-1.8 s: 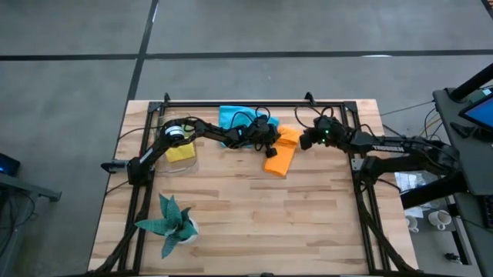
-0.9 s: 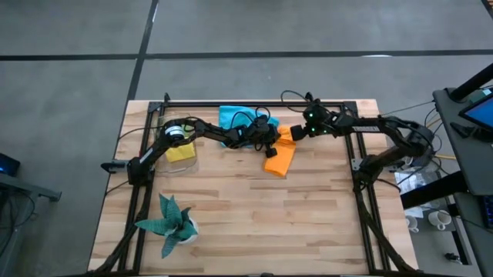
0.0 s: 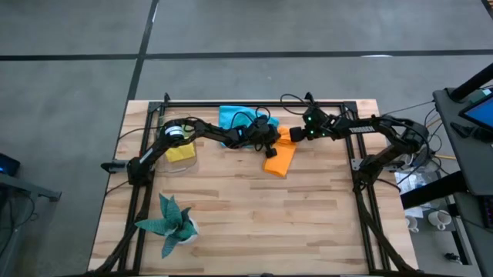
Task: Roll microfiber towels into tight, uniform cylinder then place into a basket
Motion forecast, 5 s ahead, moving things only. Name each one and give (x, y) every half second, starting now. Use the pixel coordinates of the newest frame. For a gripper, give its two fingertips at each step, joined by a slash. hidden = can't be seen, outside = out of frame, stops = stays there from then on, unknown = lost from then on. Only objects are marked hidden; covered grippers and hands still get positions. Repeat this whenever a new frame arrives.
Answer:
orange microfiber towel: (282, 151) (283, 154) (284, 155) (286, 154) (293, 150) (291, 154) (289, 160) (284, 169) stops
robot's left gripper: (280, 137)/(280, 137) (280, 139)/(280, 139) (273, 144)/(273, 144) (261, 163)/(261, 163) (260, 165)/(260, 165) (259, 165)/(259, 165) (257, 166)/(257, 166) (249, 164)/(249, 164) (252, 174)/(252, 174) (265, 190)/(265, 190) (268, 181)/(268, 181)
robot's right gripper: (293, 136)/(299, 135) (295, 138)/(295, 138) (299, 137)/(299, 137) (302, 137)/(302, 137) (313, 141)/(314, 141) (314, 147)/(314, 147) (311, 157)/(311, 157) (306, 162)/(306, 162) (303, 166)/(303, 166) stops

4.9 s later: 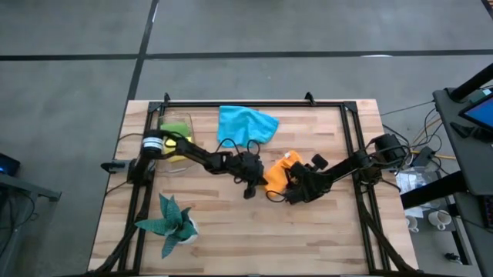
orange microfiber towel: (282, 172) (280, 167) (277, 164) (273, 164) (275, 160) (277, 155) (277, 154) (277, 153) (277, 152) (273, 154) (270, 156)
robot's left gripper: (267, 183)/(267, 183) (264, 172)/(264, 172) (258, 163)/(258, 163) (251, 168)/(251, 168) (251, 176)/(251, 176) (257, 174)/(257, 174) (259, 176)/(259, 176) (271, 149)/(271, 149) (286, 148)/(286, 148) (284, 148)/(284, 148) (282, 149)/(282, 149)
robot's right gripper: (301, 166)/(301, 166) (297, 166)/(297, 166) (300, 161)/(300, 161) (296, 161)/(296, 160) (297, 150)/(297, 150) (296, 145)/(297, 145) (295, 144)/(295, 144) (294, 142)/(295, 142) (294, 142)/(294, 142) (293, 145)/(293, 145) (287, 150)/(287, 150)

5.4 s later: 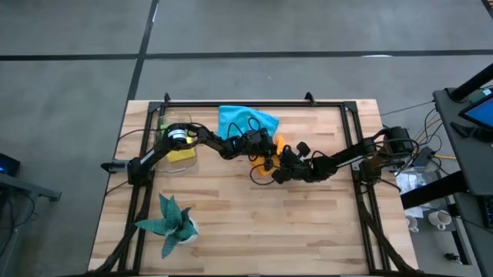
robot's left gripper: (282, 150)/(282, 150) (281, 149)/(281, 149) (275, 143)/(275, 143) (269, 141)/(269, 141) (279, 147)/(279, 147) (276, 150)/(276, 150) (274, 149)/(274, 149) (273, 148)/(273, 148) (274, 147)/(274, 147) (275, 146)/(275, 146) (274, 151)/(274, 151)
robot's right gripper: (279, 157)/(279, 157) (279, 162)/(280, 162) (281, 164)/(281, 164) (281, 164)/(281, 164) (280, 164)/(280, 164) (280, 164)/(281, 164) (278, 164)/(278, 163) (285, 163)/(289, 155) (287, 153)/(287, 152) (281, 156)/(281, 156) (281, 157)/(281, 157)

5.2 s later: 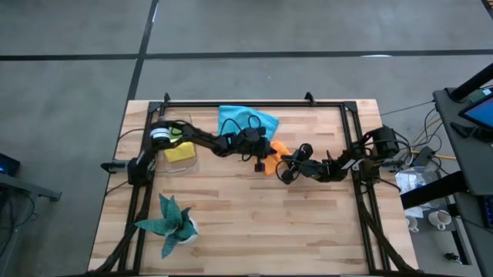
robot's right gripper: (281, 157)/(281, 157) (281, 158)/(281, 158) (285, 145)/(285, 145) (276, 150)/(276, 150) (277, 142)/(277, 142) (274, 145)/(274, 145) (285, 146)/(285, 146) (290, 155)/(290, 155) (294, 161)/(294, 161) (295, 159)/(296, 158) (293, 157)/(297, 152)

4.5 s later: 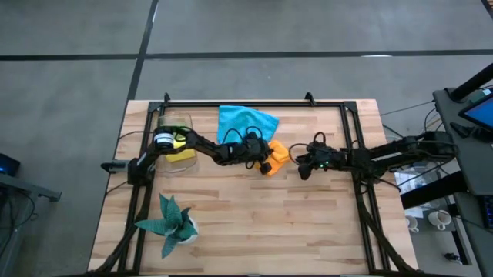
robot's left gripper: (272, 151)/(272, 151) (272, 151)/(272, 151) (272, 151)/(272, 151) (272, 151)/(272, 151) (269, 151)/(269, 151) (260, 163)/(260, 163) (259, 170)/(259, 170) (274, 162)/(274, 162) (278, 160)/(278, 160) (277, 160)/(277, 160) (270, 160)/(270, 160)
robot's right gripper: (295, 159)/(296, 158) (293, 157)/(297, 152) (290, 156)/(293, 151) (289, 153)/(291, 151) (286, 153)/(286, 153) (288, 154)/(288, 154) (286, 154)/(286, 154) (287, 155)/(287, 155) (285, 158)/(285, 158) (279, 165)/(279, 165) (279, 165)/(279, 165)

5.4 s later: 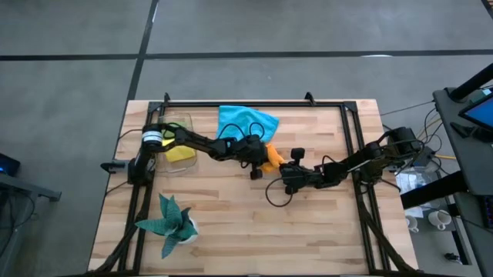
orange microfiber towel: (269, 158) (269, 158) (268, 157) (264, 158) (261, 160) stops
robot's left gripper: (269, 160)/(269, 160) (264, 157)/(264, 157) (263, 146)/(263, 146) (256, 145)/(256, 145) (253, 147)/(253, 147) (247, 152)/(247, 152) (254, 162)/(254, 162) (261, 164)/(261, 164) (262, 163)/(262, 163) (261, 160)/(261, 160) (253, 160)/(253, 160)
robot's right gripper: (279, 165)/(279, 165) (279, 165)/(279, 165) (279, 165)/(279, 165) (277, 164)/(277, 164) (273, 164)/(273, 164) (274, 164)/(274, 164) (273, 164)/(273, 164) (271, 164)/(271, 164) (266, 172)/(266, 172) stops

